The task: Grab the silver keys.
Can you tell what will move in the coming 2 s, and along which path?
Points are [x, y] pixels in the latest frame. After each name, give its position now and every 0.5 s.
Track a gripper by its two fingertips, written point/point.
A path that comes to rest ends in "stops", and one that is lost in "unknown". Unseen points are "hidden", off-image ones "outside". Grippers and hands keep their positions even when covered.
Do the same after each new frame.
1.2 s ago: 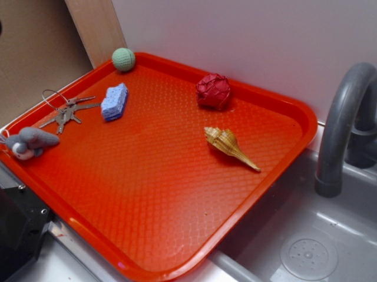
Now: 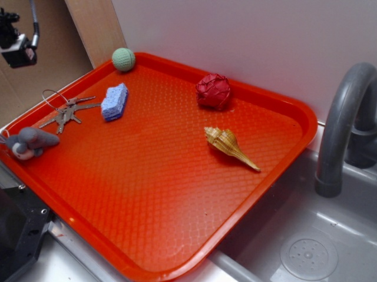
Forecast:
robot's right gripper: outside/[18, 59] outside/[30, 77] [11, 104]/[46, 91] [32, 104]/[58, 94] [41, 96]/[54, 93]

